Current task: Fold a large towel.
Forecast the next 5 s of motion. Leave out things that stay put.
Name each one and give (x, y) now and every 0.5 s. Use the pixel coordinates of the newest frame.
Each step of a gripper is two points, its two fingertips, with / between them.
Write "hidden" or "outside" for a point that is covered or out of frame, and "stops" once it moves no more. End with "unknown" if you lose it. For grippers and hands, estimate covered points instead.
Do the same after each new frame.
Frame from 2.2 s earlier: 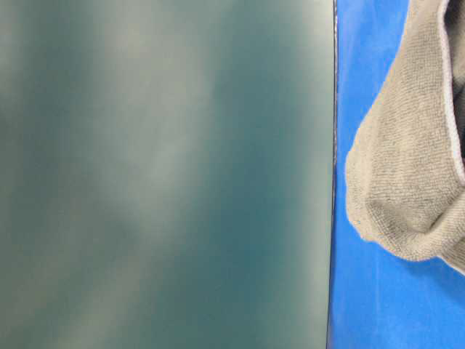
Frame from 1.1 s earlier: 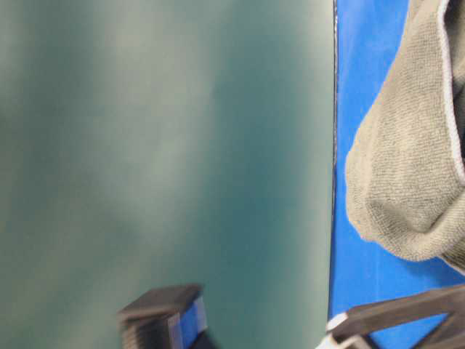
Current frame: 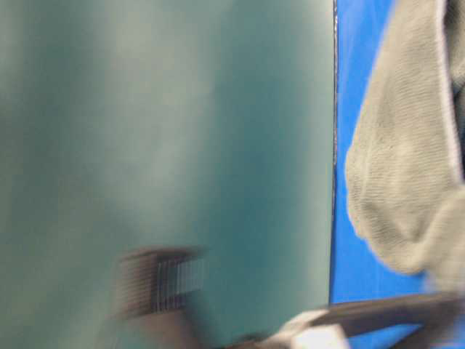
large grey-beige towel: (414, 149) (293, 157) (211, 165) (178, 177) (185, 181) (236, 174) (247, 174) (300, 174) (328, 174) (431, 168) (434, 161)

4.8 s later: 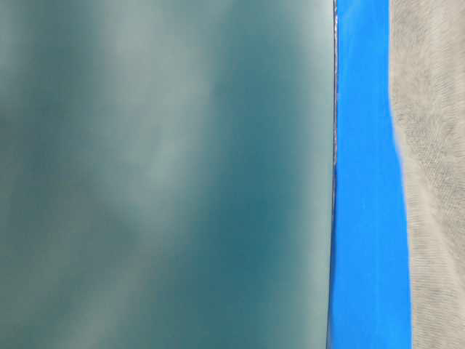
large grey-beige towel: (433, 160) (435, 163) (435, 163) (435, 163) (435, 164) (427, 167) (372, 178) (280, 179) (256, 174) (247, 75) (233, 25)
left gripper: outside outside outside outside outside outside outside outside (55, 282)/(60, 288) (94, 116)/(98, 122) outside

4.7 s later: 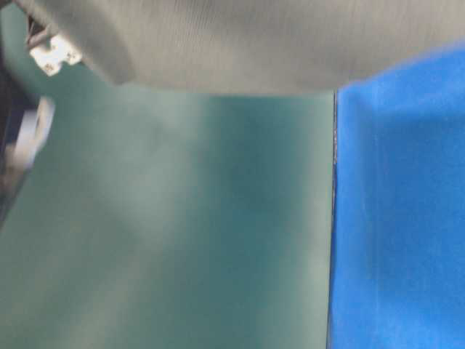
large grey-beige towel: (243, 36) (226, 17) (290, 57) (387, 126) (385, 136) (407, 132) (407, 132) (403, 135) (397, 139) (391, 142) (371, 141)
left gripper: (109, 51)/(113, 57) outside outside (464, 278)/(464, 305) (442, 216)/(445, 270) (299, 279)/(312, 317) (209, 260)/(216, 274) (236, 227)/(241, 240) (262, 219)/(266, 228) (289, 211)/(290, 216) (270, 209)/(271, 213)
right gripper: outside outside outside (276, 164)/(278, 160) (257, 179)/(259, 175) (228, 159)/(228, 154) (222, 86)/(224, 81) (254, 60)/(257, 56) (281, 68)/(283, 63) (307, 75)/(309, 71) (279, 75)/(281, 70)

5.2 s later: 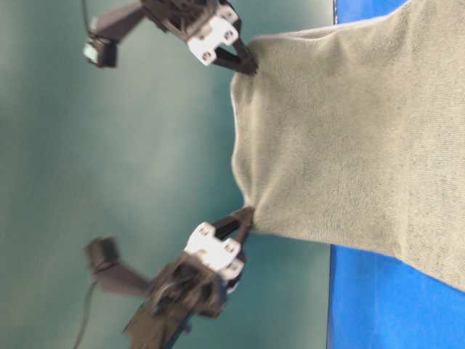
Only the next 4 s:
large grey-beige towel: (360, 140) (357, 137) (405, 142) (434, 145) stops
left gripper: (251, 209)/(253, 214) (291, 253)/(295, 257) (400, 304)/(401, 312) (464, 334)/(464, 345) outside outside outside outside outside
right gripper: (254, 73)/(256, 68) (281, 12)/(283, 8) outside outside outside outside outside outside outside

